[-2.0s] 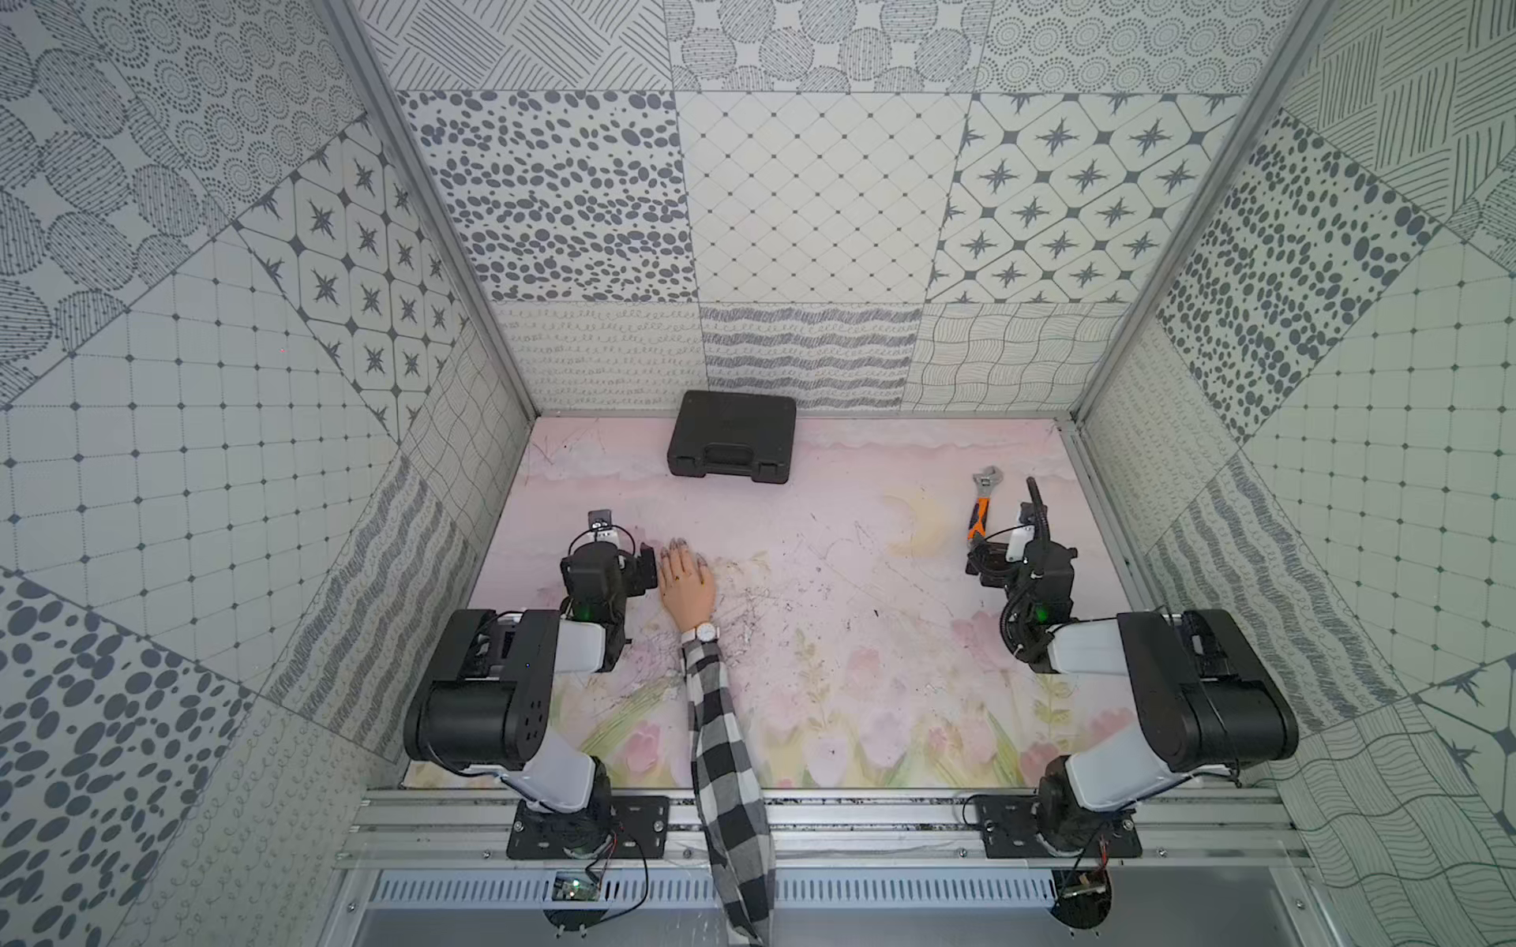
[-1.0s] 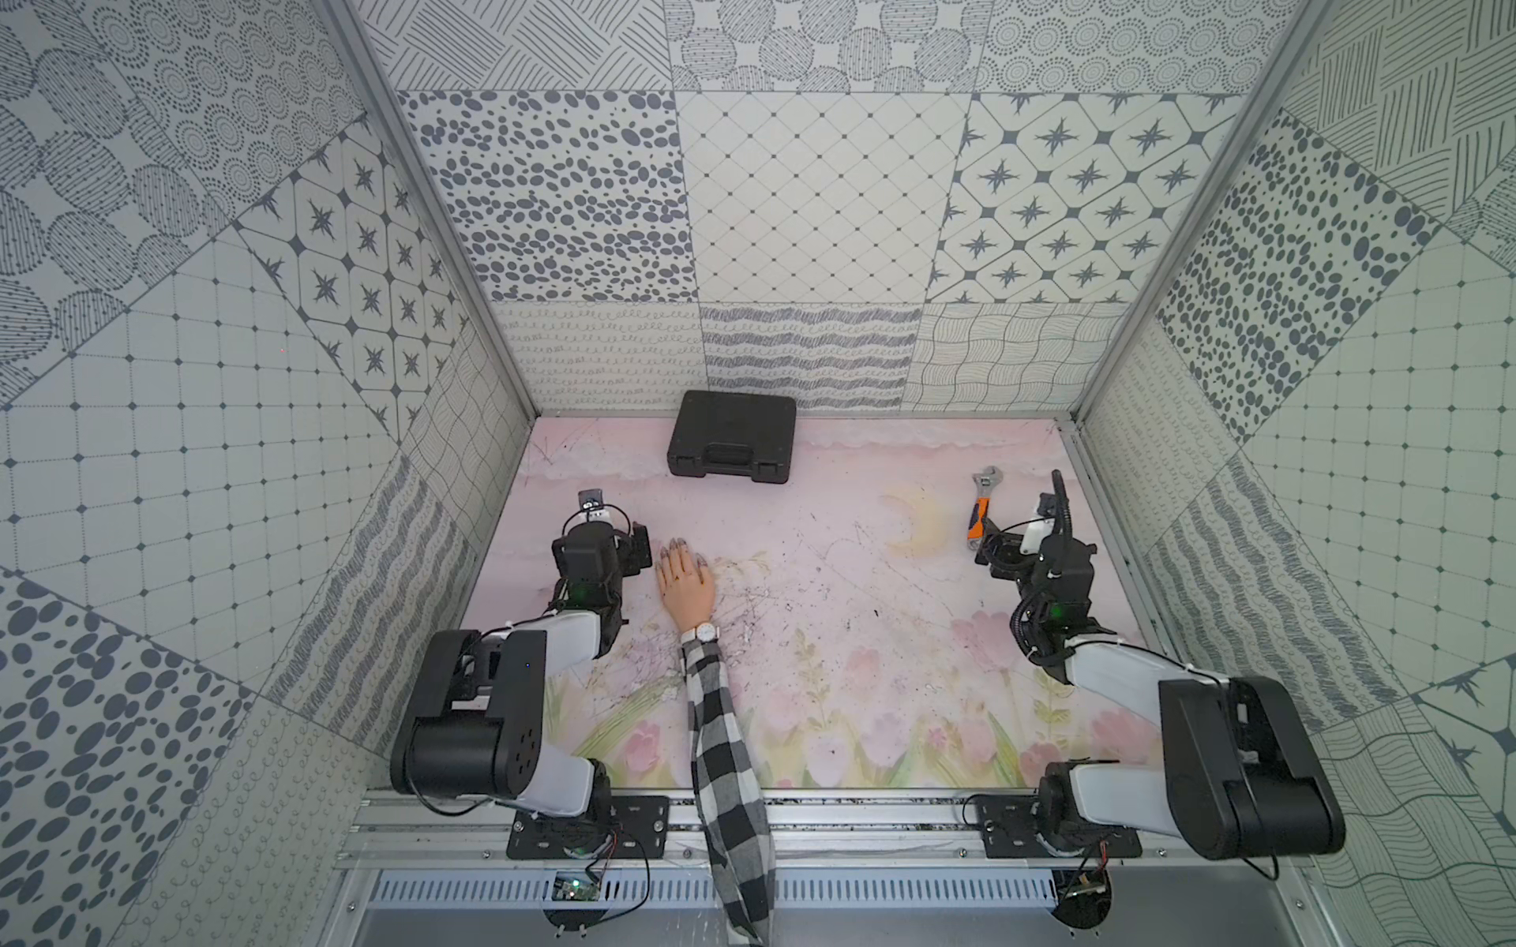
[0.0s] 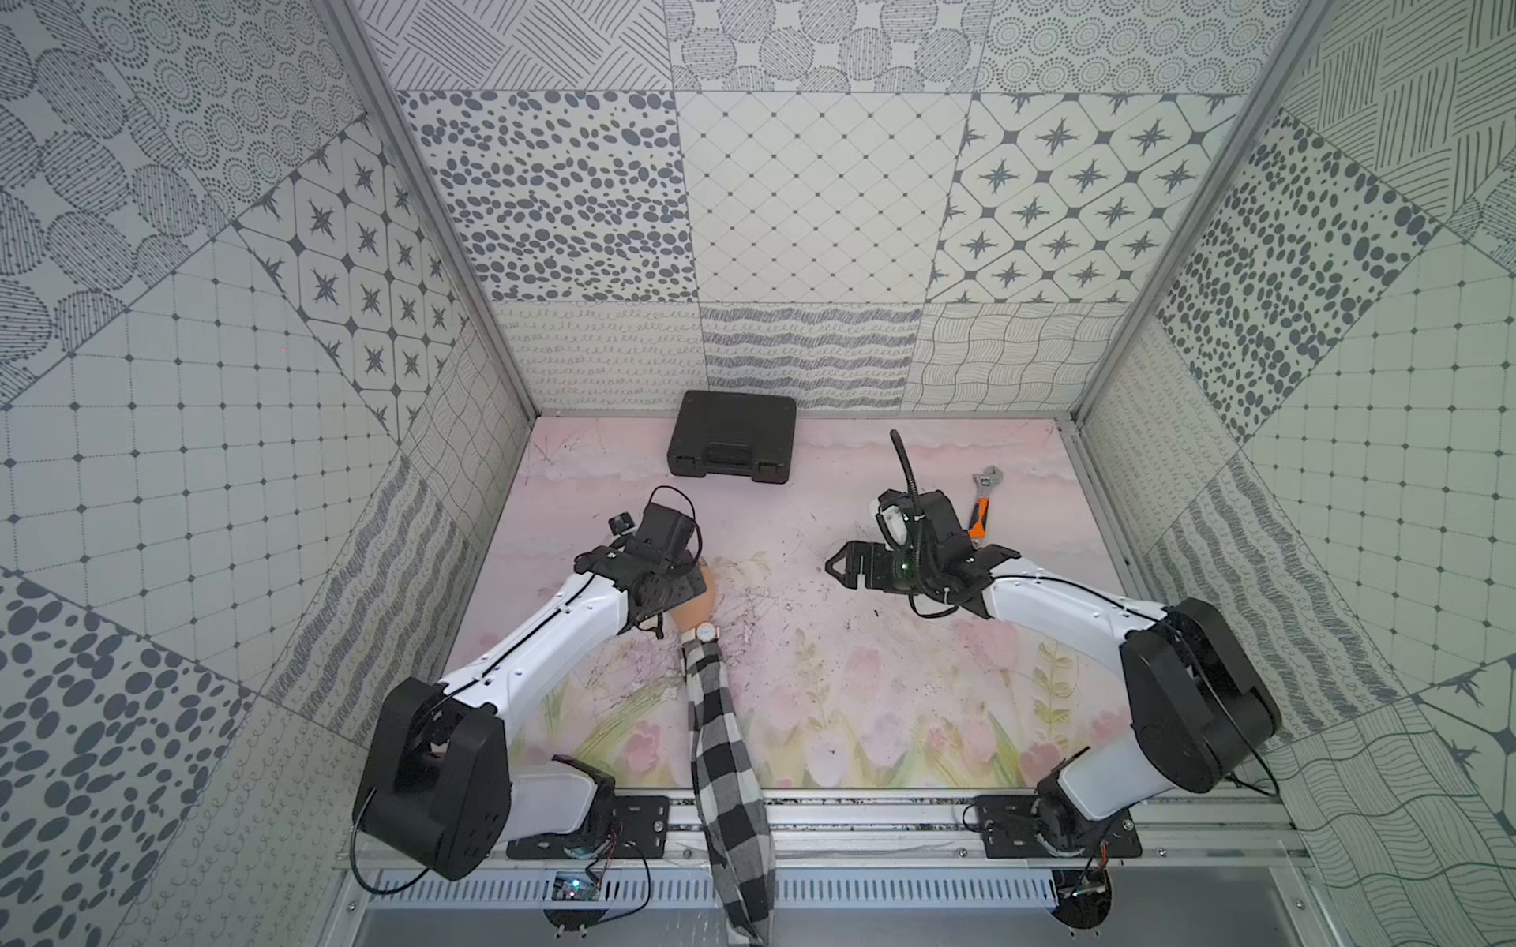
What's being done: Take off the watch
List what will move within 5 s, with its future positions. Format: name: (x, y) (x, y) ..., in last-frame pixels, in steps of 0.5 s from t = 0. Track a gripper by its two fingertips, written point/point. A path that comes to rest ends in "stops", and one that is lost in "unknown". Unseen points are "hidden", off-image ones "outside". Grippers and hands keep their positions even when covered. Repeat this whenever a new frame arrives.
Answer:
white wristwatch: (699, 632) (699, 632) hidden hidden hidden hidden hidden hidden (836, 608) (842, 612) (850, 616)
mannequin arm with checkered sleeve: (720, 743) (720, 743) (720, 743) (720, 743) (720, 743) (724, 739) (754, 727) (778, 723) (799, 724) (830, 729) (863, 734)
robot's left gripper: (630, 606)/(685, 579) (649, 635)/(706, 610) (660, 665)/(719, 643) (671, 674)/(728, 653) (683, 674)/(724, 659) (705, 652)/(734, 644) (760, 620)/(788, 615) (787, 618)/(815, 614) (789, 607)/(836, 600) (740, 572)/(790, 552) (702, 586)/(749, 560)
robot's right gripper: (829, 565)/(871, 572) (792, 571)/(828, 579) (778, 565)/(811, 574) (778, 568)/(811, 579) (778, 567)/(811, 578) (782, 556)/(813, 571) (789, 544)/(813, 564) (790, 546)/(806, 563) (820, 561)/(828, 567) (866, 556)/(879, 558) (851, 579)/(865, 576)

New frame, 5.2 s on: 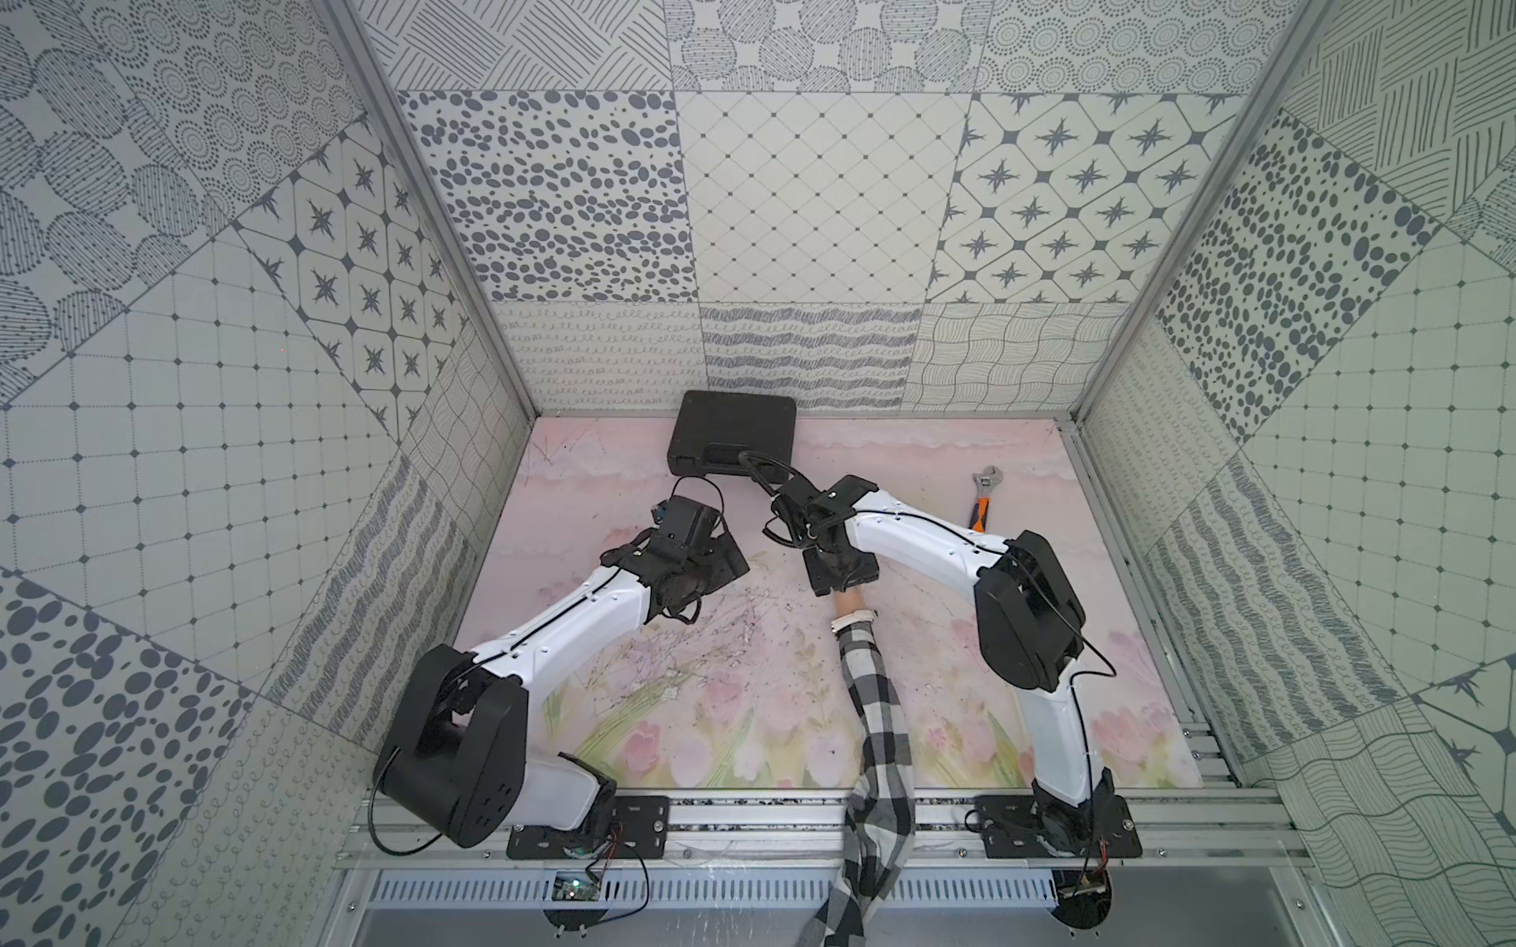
white wristwatch: (853, 618) (838, 619) (827, 620) stops
mannequin arm with checkered sleeve: (876, 736) (858, 735) (843, 734) stops
robot's left gripper: (692, 585)/(739, 558) (684, 582)/(730, 553) (695, 586)/(741, 560) (739, 613)/(781, 594) (765, 628)/(803, 613) (774, 628)/(810, 615) stops
robot's right gripper: (829, 585)/(861, 576) (769, 588)/(810, 581) (834, 551)/(872, 562) (821, 608)/(858, 612) (821, 610)/(854, 612) (819, 616)/(850, 618) (816, 615)/(844, 617) stops

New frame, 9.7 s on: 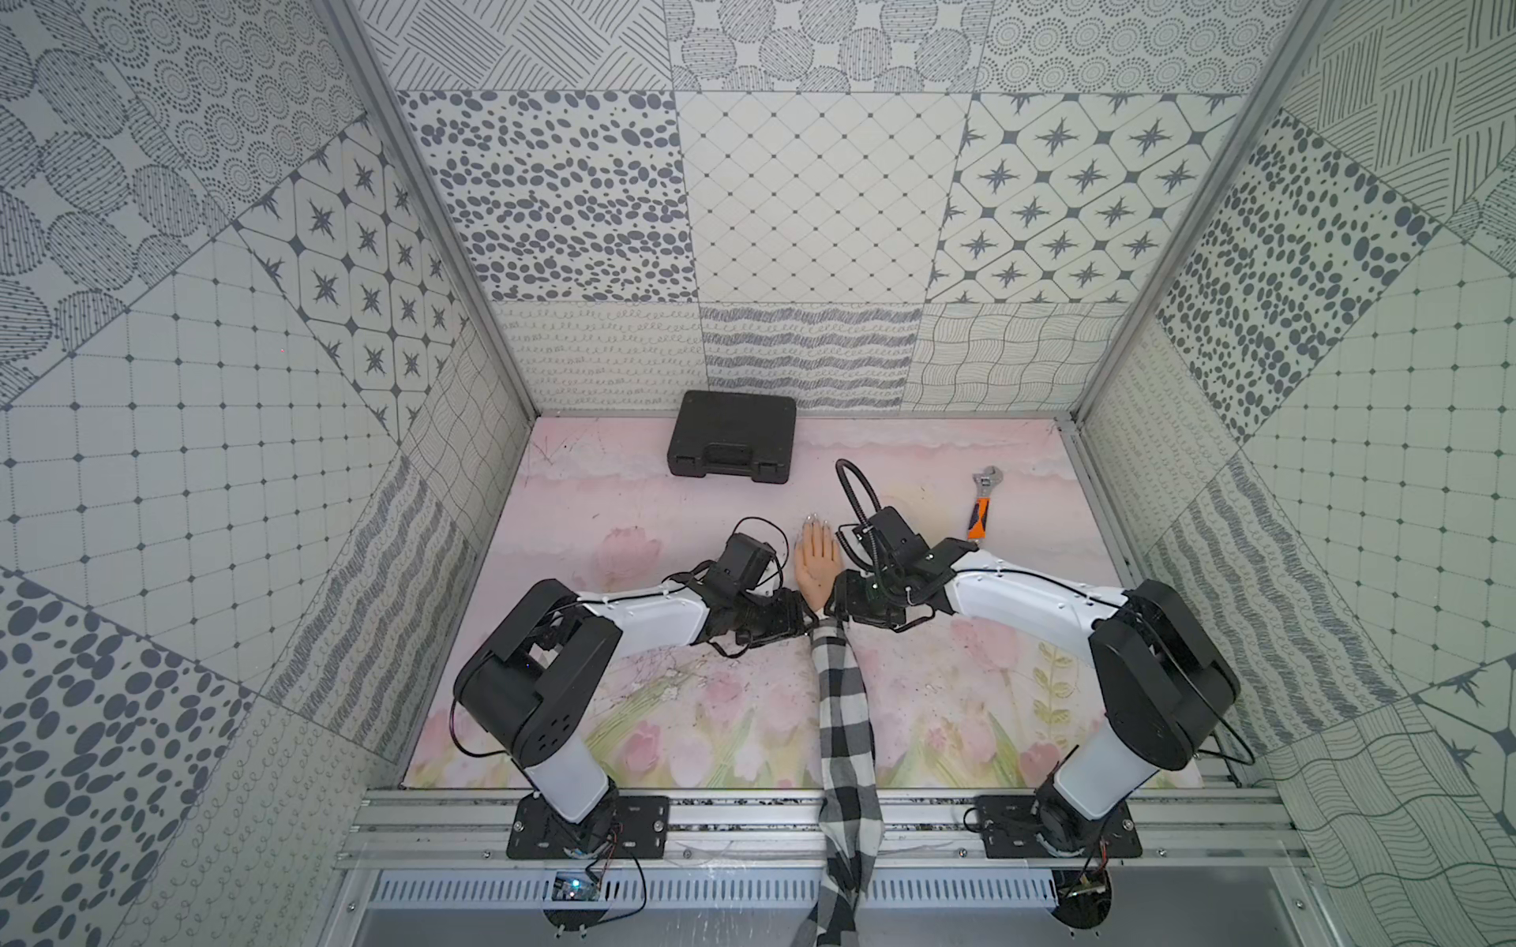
robot's right gripper: (825, 611)/(852, 616) (842, 611)/(846, 613) (849, 609)/(851, 612) (854, 569)/(869, 589) (842, 594)/(870, 606) (840, 603)/(858, 609) (852, 600)/(866, 608) (840, 584)/(872, 593) (835, 587)/(868, 587) (848, 591)/(866, 590) (856, 592)/(891, 592)

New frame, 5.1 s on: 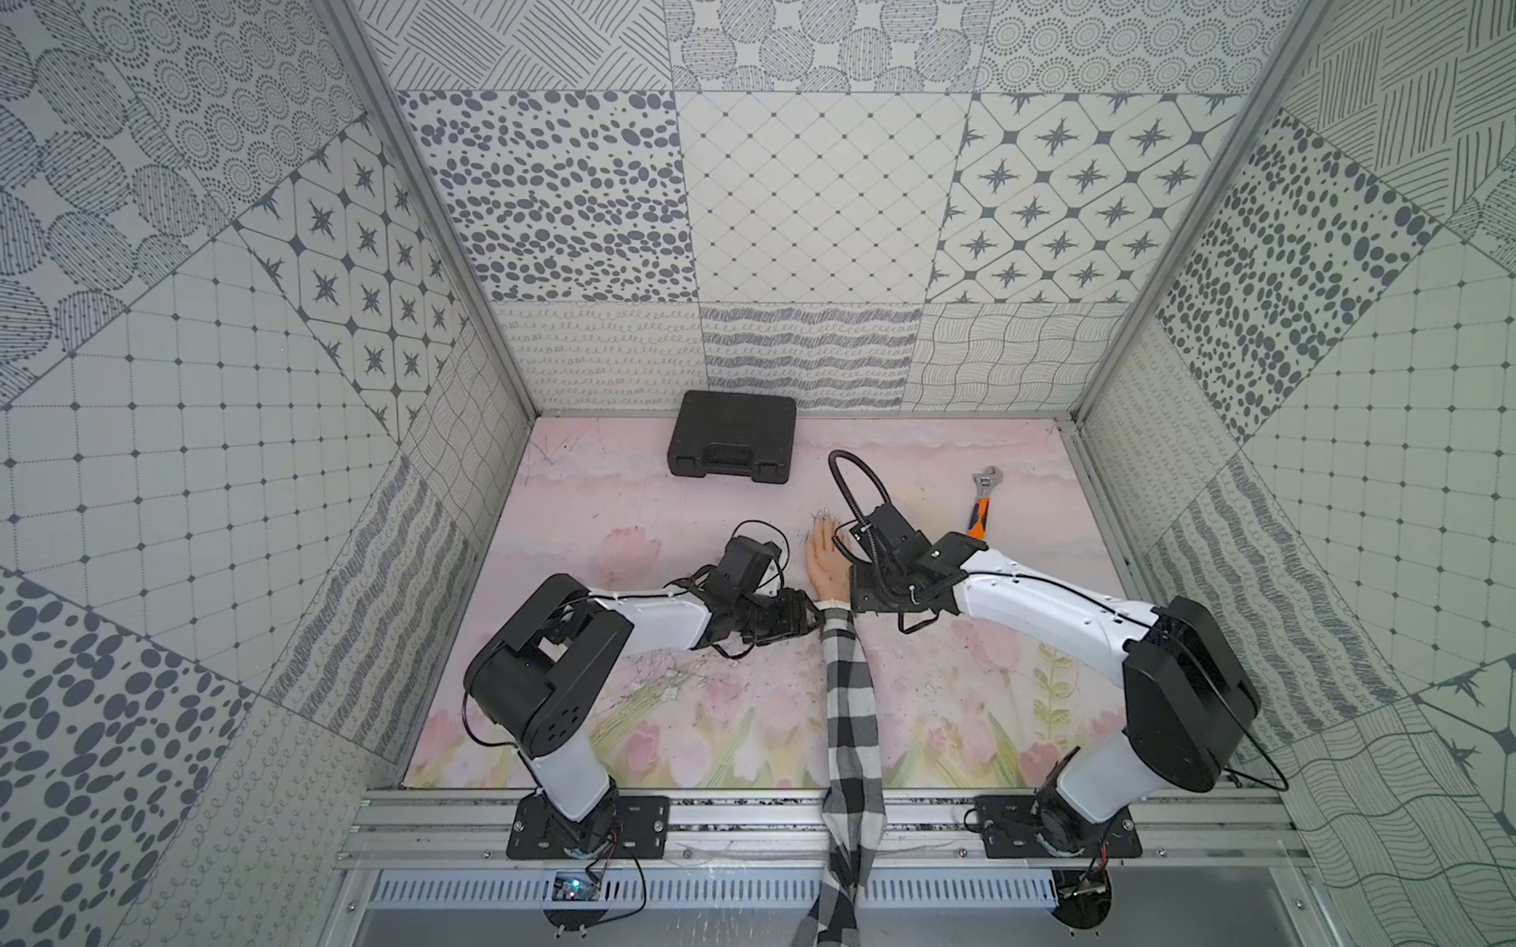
robot's left gripper: (796, 631)/(823, 624) (796, 631)/(823, 624) (796, 631)/(823, 624) (766, 623)/(809, 609) (772, 616)/(815, 602) (767, 612)/(811, 597) (771, 616)/(816, 602) (784, 616)/(828, 603) (791, 616)/(834, 604) (802, 618)/(831, 609) (813, 620)/(834, 613)
robot's right gripper: (853, 592)/(889, 592) (850, 599)/(878, 598) (862, 598)/(864, 598) (849, 590)/(851, 590) (824, 588)/(826, 588) (821, 591)/(823, 592) (825, 593)/(826, 594) (834, 590)/(836, 591) (835, 590)/(836, 591) (847, 591)/(849, 592) (865, 605)/(867, 606)

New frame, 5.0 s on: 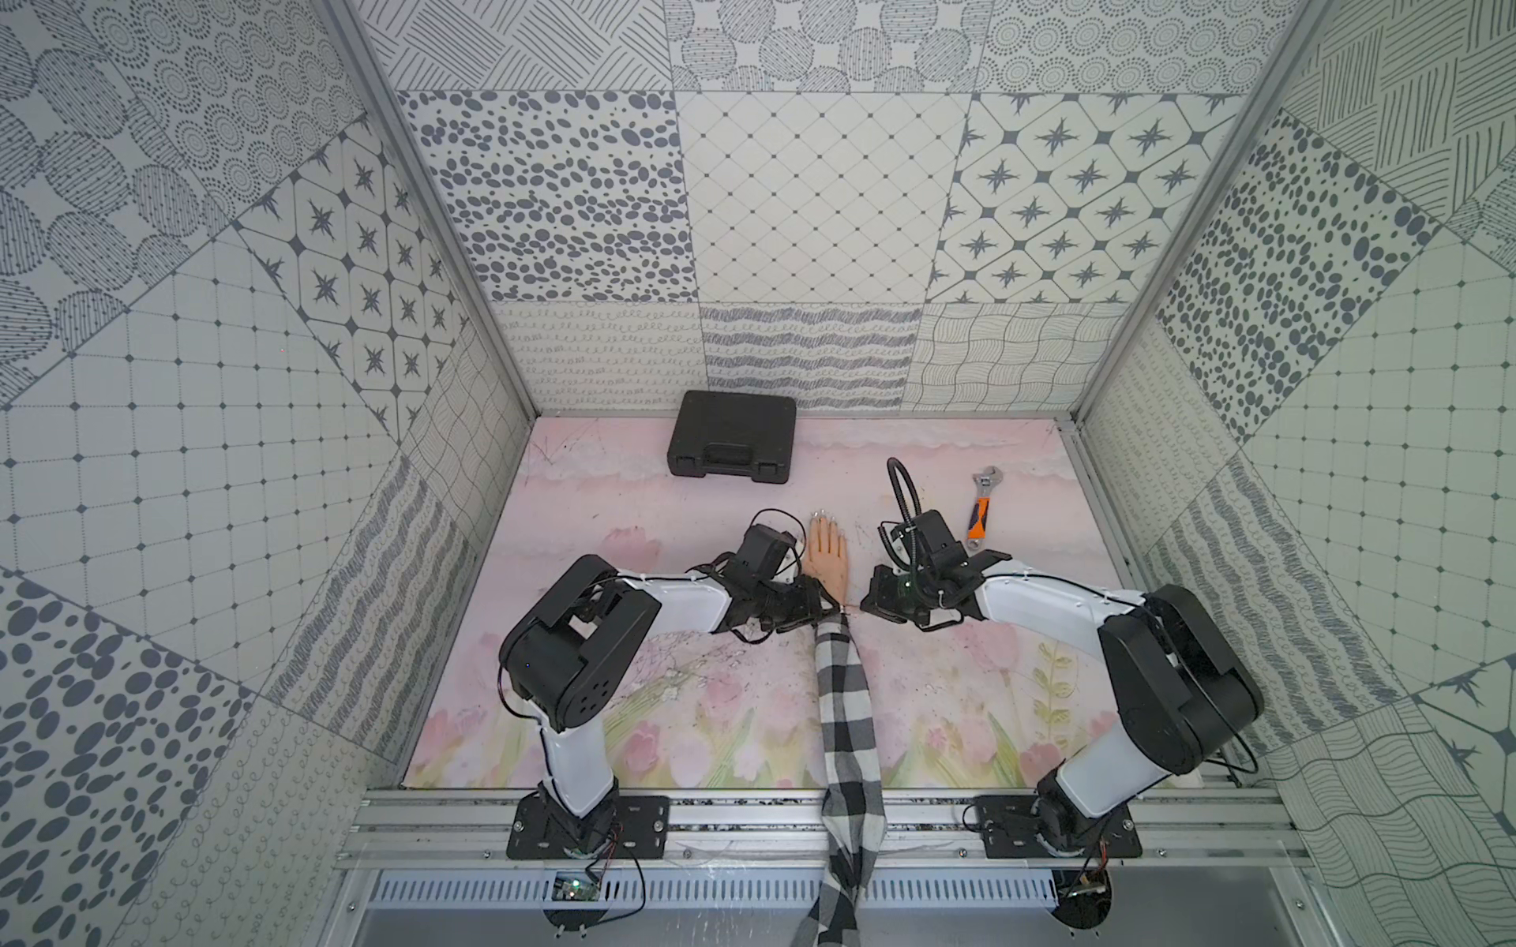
robot's left gripper: (813, 620)/(834, 613) (814, 621)/(835, 614) (814, 621)/(835, 614) (809, 617)/(837, 607) (771, 608)/(814, 592) (761, 620)/(802, 605) (768, 620)/(801, 608) (773, 616)/(805, 605) (771, 615)/(804, 603) (781, 594)/(816, 582) (799, 601)/(835, 591)
robot's right gripper: (865, 605)/(867, 606) (860, 610)/(861, 611) (845, 606)/(847, 607) (838, 601)/(840, 602) (825, 593)/(827, 594) (824, 594)/(826, 594) (809, 598)/(811, 598) (814, 594)/(815, 595) (831, 600)/(832, 600) (842, 601)/(843, 602) (843, 601)/(844, 602)

